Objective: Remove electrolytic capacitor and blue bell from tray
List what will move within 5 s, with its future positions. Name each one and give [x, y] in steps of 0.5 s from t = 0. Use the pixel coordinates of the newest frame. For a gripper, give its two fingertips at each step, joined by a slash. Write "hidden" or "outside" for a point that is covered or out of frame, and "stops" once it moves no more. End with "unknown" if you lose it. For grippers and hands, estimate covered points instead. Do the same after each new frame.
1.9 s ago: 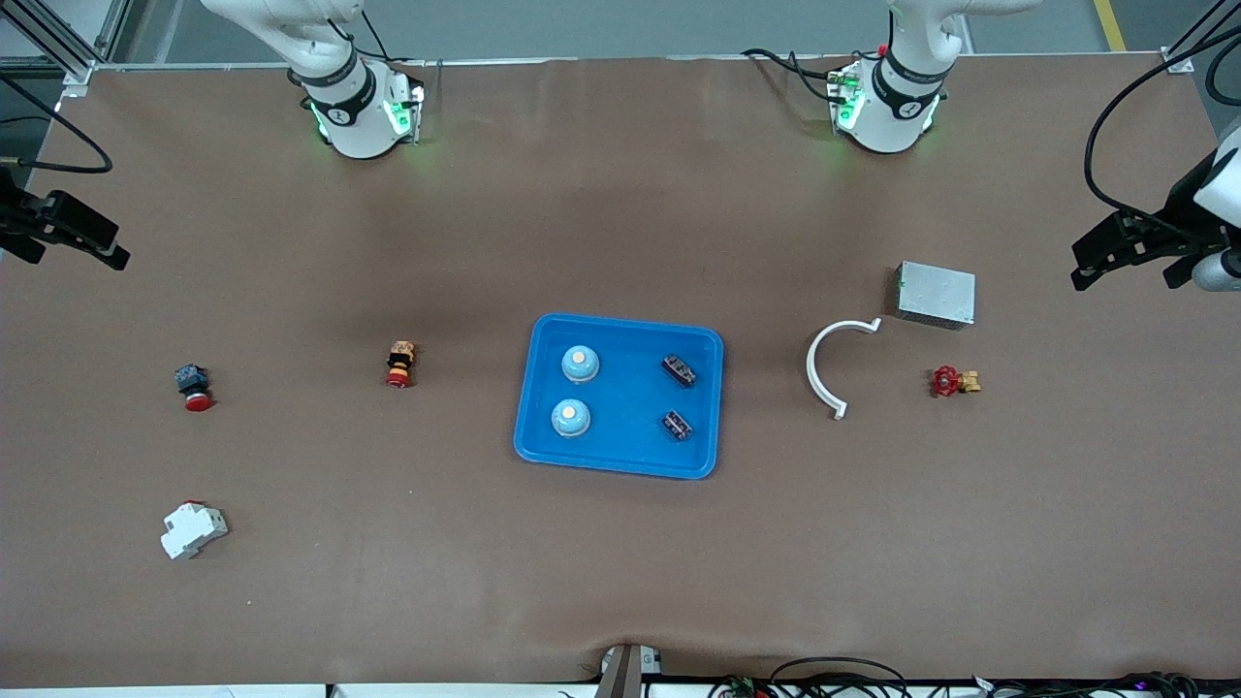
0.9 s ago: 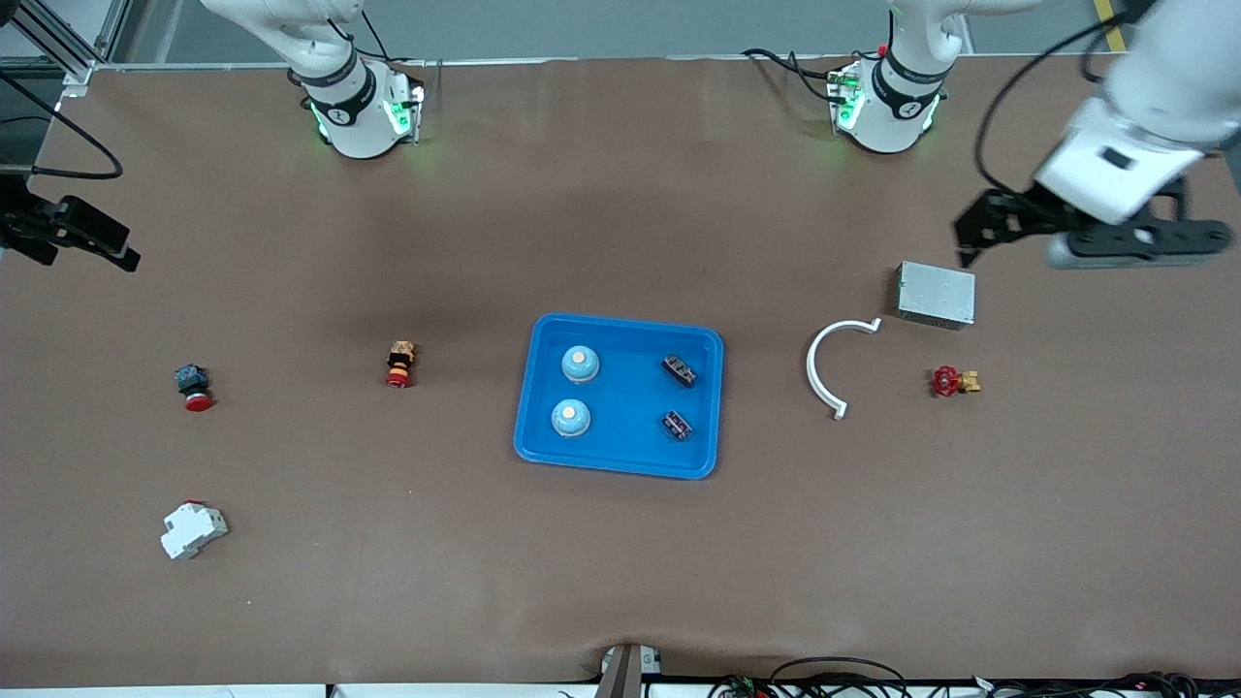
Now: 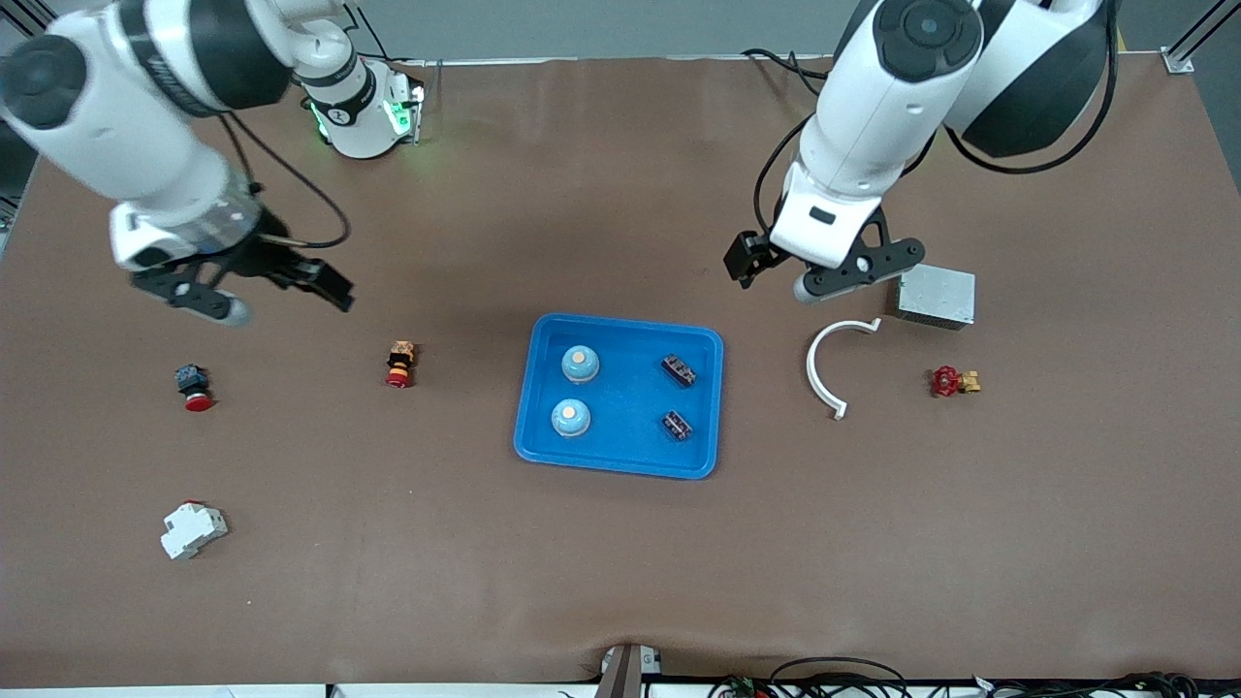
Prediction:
blue bell: [580, 363] [580, 363] [580, 363] [580, 363] [580, 363] [580, 363] [580, 363] [580, 365] [582, 371] [575, 377] [515, 389]
black electrolytic capacitor: [679, 368] [679, 368] [679, 368] [679, 368] [679, 368] hidden hidden hidden hidden [663, 394] [663, 394]
robot's left gripper: [744, 282]/[809, 261] [731, 327]/[788, 300] [713, 366]/[762, 337] [710, 398]/[748, 359] [688, 396]/[722, 353] [653, 393]/[685, 349] [652, 404]/[682, 362] [669, 413]/[693, 369] [668, 411]/[691, 367] [662, 398]/[686, 356] [665, 393]/[683, 362]
robot's right gripper: [287, 285]/[343, 305] [399, 273]/[449, 299] [487, 288]/[532, 314] [520, 302]/[561, 329] [547, 327]/[586, 356] [556, 348]/[594, 376] [555, 350]/[594, 378] [564, 359]/[589, 377] [569, 362]/[595, 379] [565, 364]/[592, 383] [500, 379]/[532, 396]

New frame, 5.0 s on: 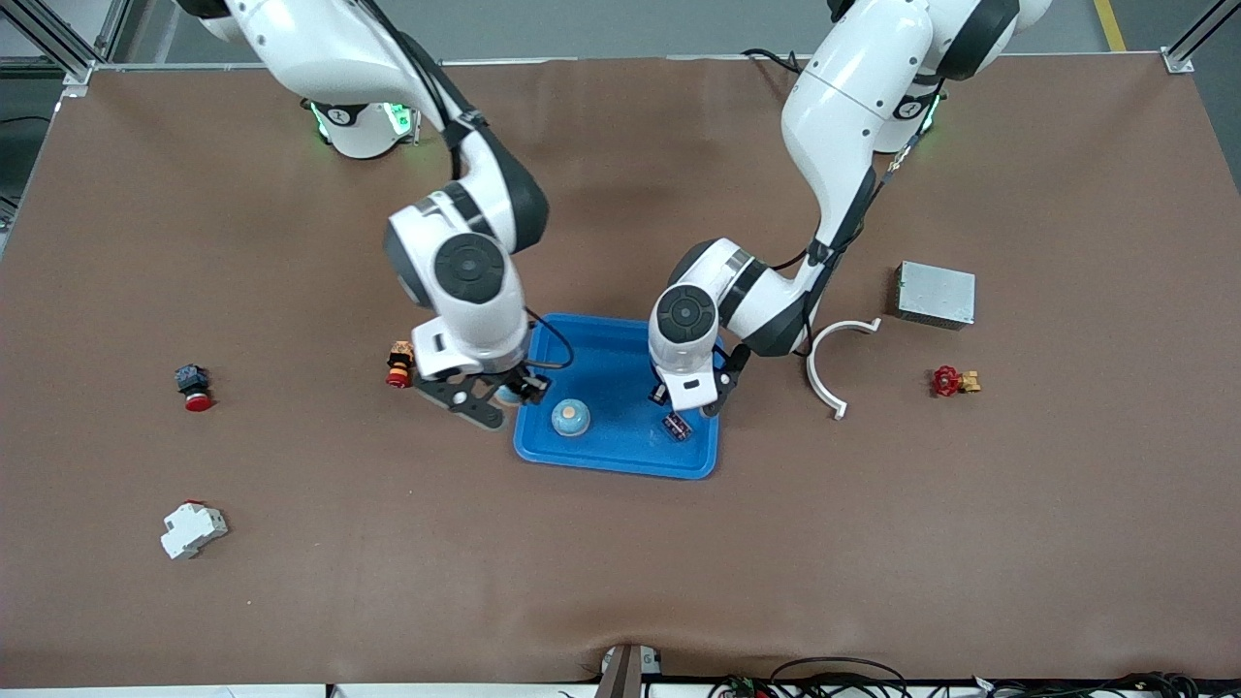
blue bell: [510, 390] [356, 403] [290, 396] [289, 396] [300, 405] [312, 407] stops
black electrolytic capacitor: [663, 394] [663, 396] [709, 382] [875, 395] [921, 401] [899, 392] [895, 390] [897, 393] [896, 395] stops
robot's left gripper: [666, 392]/[682, 364] [668, 390]/[677, 374] [718, 377]/[733, 364] [876, 391]/[895, 381] [928, 404]/[947, 399] [903, 402]/[922, 400] [900, 400]/[919, 398] [905, 403]/[923, 402] [898, 405]/[916, 403] [896, 406]/[920, 404] [890, 404]/[942, 400]
robot's right gripper: [492, 381]/[524, 398] [339, 401]/[377, 411] [263, 401]/[298, 405] [264, 400]/[297, 403] [275, 411]/[307, 415] [287, 412]/[318, 415] [294, 412]/[325, 416] [287, 413]/[329, 418] [282, 412]/[330, 418] [311, 393]/[362, 405] [418, 368]/[468, 389]

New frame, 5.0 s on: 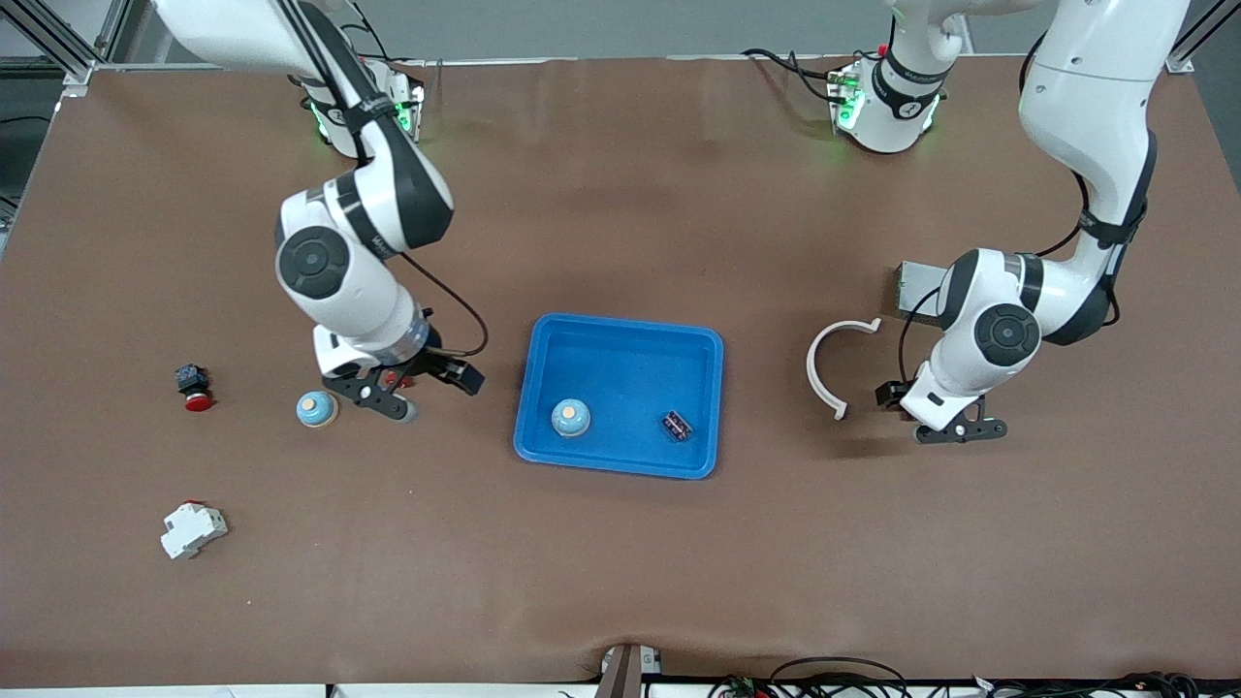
robot's left gripper: [891, 403]/[944, 398] [885, 371]/[941, 361] [833, 363]/[885, 335] [755, 389]/[796, 348] [713, 441]/[743, 395] [678, 471]/[703, 426] [667, 472]/[691, 430] [660, 459]/[687, 419] [669, 444]/[696, 404] stops
robot's right gripper: [424, 366]/[473, 388] [497, 367]/[542, 394] [524, 388]/[567, 416] [535, 390]/[577, 420] [539, 393]/[581, 422] [541, 403]/[582, 432] [541, 406]/[582, 434] [554, 420]/[572, 432] [564, 427]/[565, 427] [555, 412]/[586, 432] [559, 400]/[601, 427]

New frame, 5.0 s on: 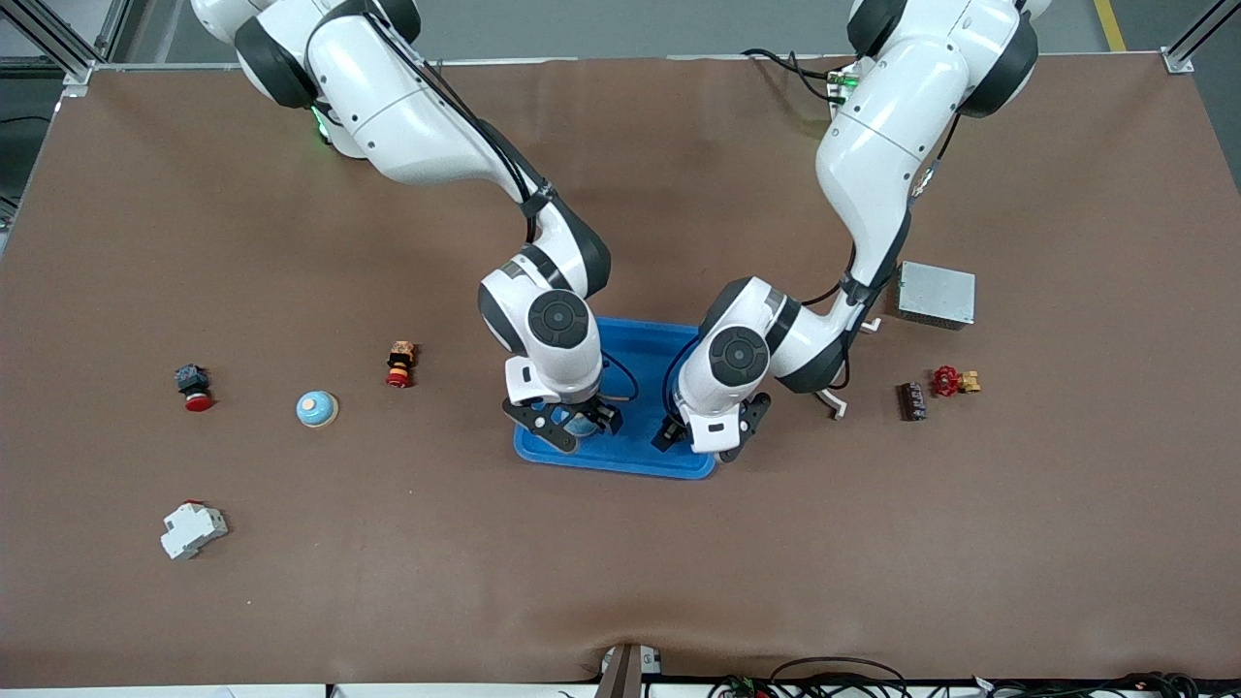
blue bell: [580, 417] [580, 417] [580, 417] [577, 420] [478, 438] [340, 457] [273, 460] [273, 471] [284, 475] [293, 475] [298, 475]
black electrolytic capacitor: [677, 425] [677, 425] [673, 430] [676, 439] [725, 418] [830, 392] [947, 372] [1014, 370] [1008, 394] stops
robot's left gripper: [663, 437]/[690, 397] [663, 435]/[691, 396] [669, 429]/[683, 409] [677, 440]/[687, 425] [728, 411]/[742, 396] [842, 389]/[861, 379] [949, 372]/[970, 368] [1020, 371]/[1042, 369] [1010, 403]/[1030, 401] [1003, 408]/[1023, 407] [996, 407]/[1015, 406]
robot's right gripper: [559, 400]/[602, 427] [561, 399]/[603, 425] [569, 408]/[598, 426] [565, 406]/[595, 425] [471, 425]/[505, 443] [316, 442]/[353, 455] [255, 451]/[290, 460] [258, 464]/[291, 472] [269, 468]/[302, 475] [281, 471]/[313, 478] [284, 471]/[316, 478]

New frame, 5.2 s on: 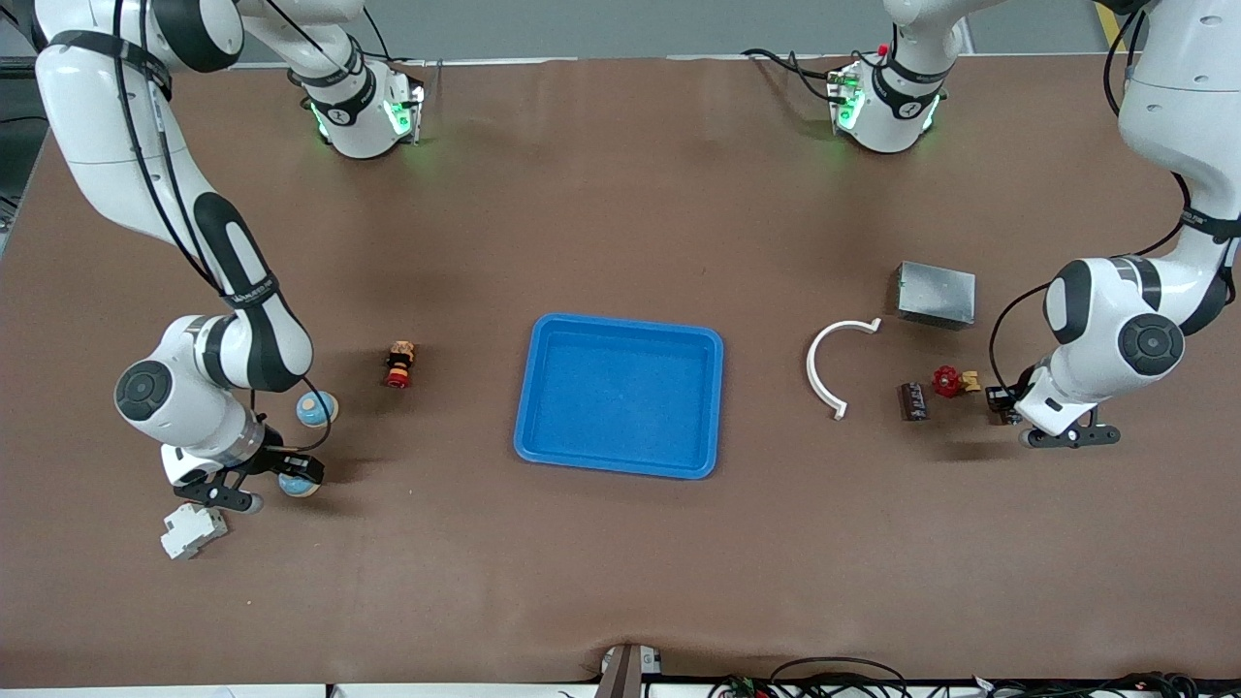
robot's left gripper: [997, 406]/[1016, 405] [996, 405]/[1019, 404] [985, 406]/[1037, 402] [990, 394]/[1046, 391] [1036, 357]/[1097, 353] [1066, 295]/[1132, 288] [1119, 267]/[1196, 260] [1142, 270]/[1218, 255] [1126, 268]/[1204, 256] [1108, 264]/[1188, 252] [1100, 252]/[1179, 240]
robot's right gripper: [284, 471]/[316, 478] [283, 471]/[317, 478] [276, 468]/[321, 479] [276, 470]/[321, 480] [251, 461]/[300, 472] [183, 437]/[241, 444] [99, 364]/[168, 370] [68, 339]/[144, 340] [53, 302]/[133, 302] stops

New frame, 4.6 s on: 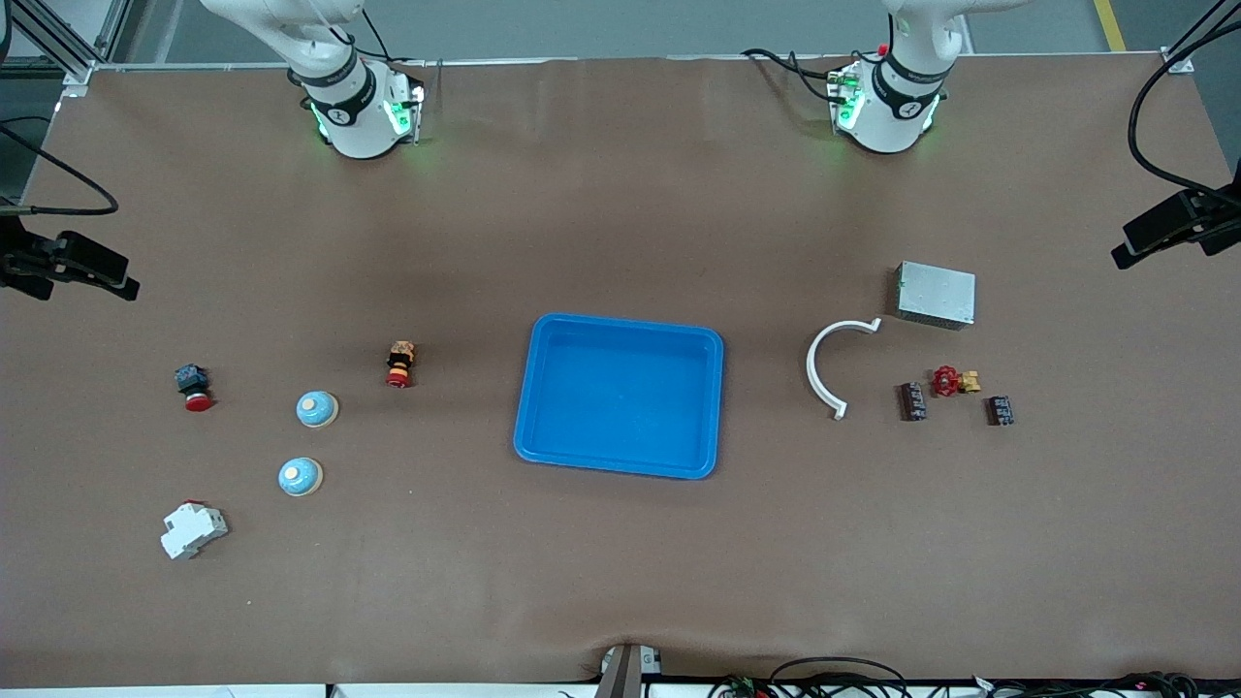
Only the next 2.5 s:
robot's left gripper: [1116, 263]/[1196, 250] [1097, 250]/[1174, 239] [1087, 273]/[1165, 266] [1085, 274]/[1161, 267] stops

